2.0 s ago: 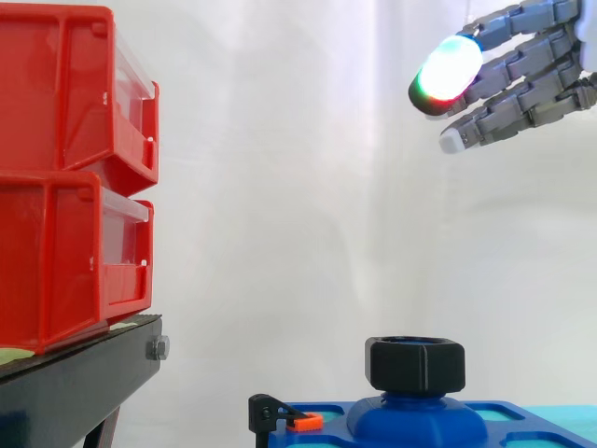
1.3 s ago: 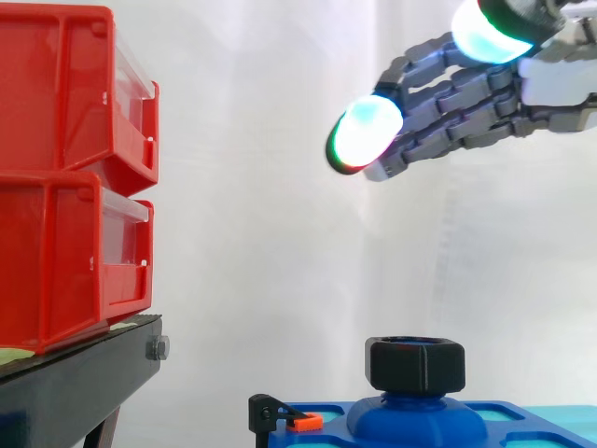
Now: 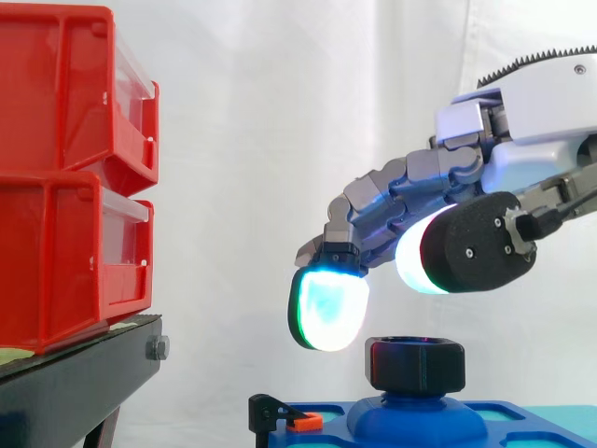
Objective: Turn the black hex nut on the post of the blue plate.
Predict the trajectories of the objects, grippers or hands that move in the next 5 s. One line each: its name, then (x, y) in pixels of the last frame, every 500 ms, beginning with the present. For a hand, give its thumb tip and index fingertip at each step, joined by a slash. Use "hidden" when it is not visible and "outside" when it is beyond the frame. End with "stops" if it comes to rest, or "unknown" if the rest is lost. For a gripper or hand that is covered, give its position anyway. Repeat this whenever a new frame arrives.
five-fingered robot hand: (416, 271)/(325, 345) (427, 297)/(345, 361) (429, 306)/(342, 361) (436, 317)/(345, 362) (429, 284)/(354, 338) (375, 279)/(303, 339) (353, 287)/(279, 350) (370, 319)/(304, 377) (403, 358)/(331, 409) (424, 366)/(350, 417) (413, 323)/(347, 383)

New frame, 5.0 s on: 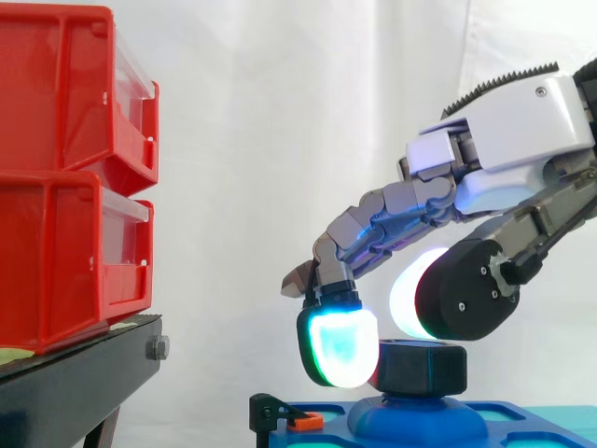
five-fingered robot hand: (413, 323)/(347, 383) (443, 345)/(353, 394) (442, 336)/(356, 384) (429, 298)/(358, 354) (407, 246)/(344, 314) (397, 279)/(321, 362) (399, 275)/(327, 362) (407, 280)/(333, 362) (415, 285)/(339, 362) (424, 289)/(344, 362) (433, 269)/(360, 339)

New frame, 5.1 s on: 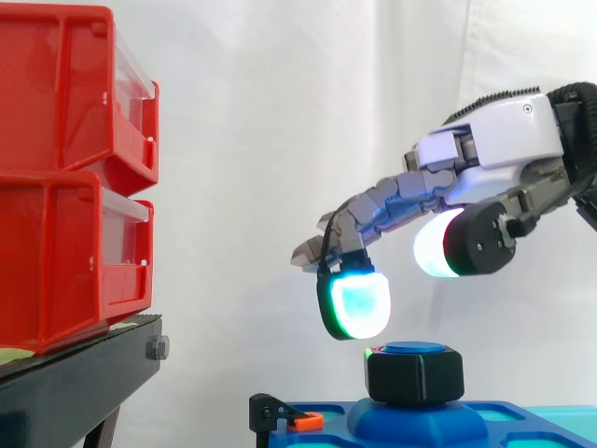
five-fingered robot hand: (435, 265)/(363, 334) (412, 239)/(341, 316) (393, 260)/(317, 336) (401, 282)/(322, 354) (414, 301)/(333, 369) (426, 315)/(342, 378) (431, 305)/(342, 364) (431, 291)/(347, 350) (418, 266)/(330, 330) (416, 268)/(322, 338) (429, 287)/(328, 361)

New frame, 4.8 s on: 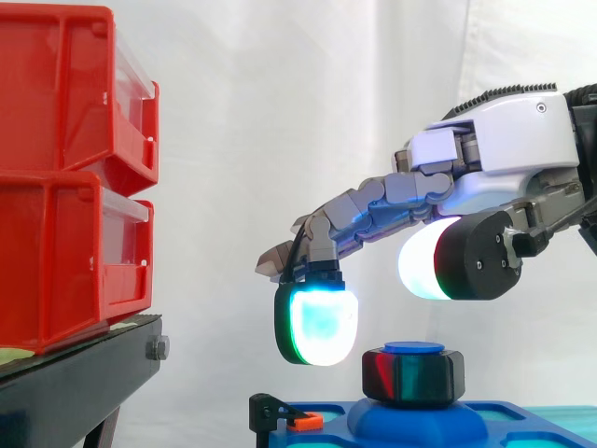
five-fingered robot hand: (423, 286)/(323, 360) (439, 290)/(335, 362) (447, 283)/(341, 353) (446, 263)/(326, 323) (445, 329)/(300, 335) (460, 391)/(322, 379) (462, 389)/(332, 384) (461, 373)/(337, 377) (459, 357)/(342, 370) (465, 357)/(351, 369) (460, 323)/(343, 340)

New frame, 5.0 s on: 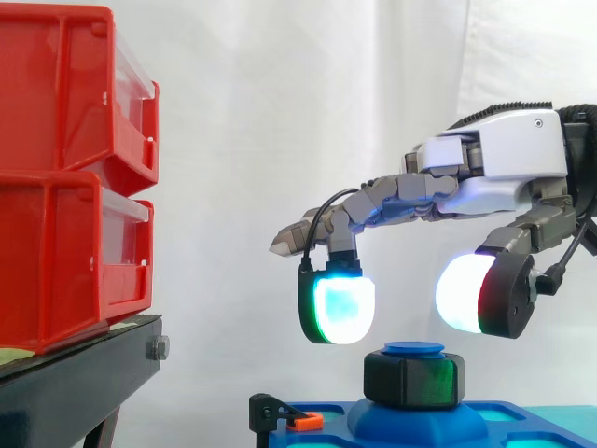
five-fingered robot hand: (460, 323)/(343, 340) (451, 329)/(335, 340) (454, 359)/(323, 350) (469, 406)/(331, 387) (465, 404)/(327, 385) (468, 392)/(336, 378) (475, 374)/(344, 370) (474, 366)/(340, 362) (455, 381)/(319, 351) (455, 416)/(324, 375) (459, 438)/(334, 399)

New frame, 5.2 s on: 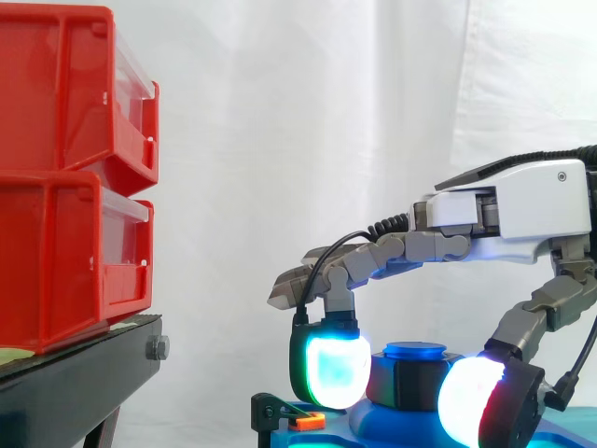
five-fingered robot hand: (461, 437)/(337, 404) (460, 436)/(335, 408) (458, 435)/(334, 412) (457, 432)/(333, 412) (466, 422)/(333, 411) (449, 434)/(331, 409) (449, 434)/(332, 410) (453, 407)/(328, 386) (502, 351)/(379, 329) (561, 289)/(444, 264) (595, 252)/(483, 226)

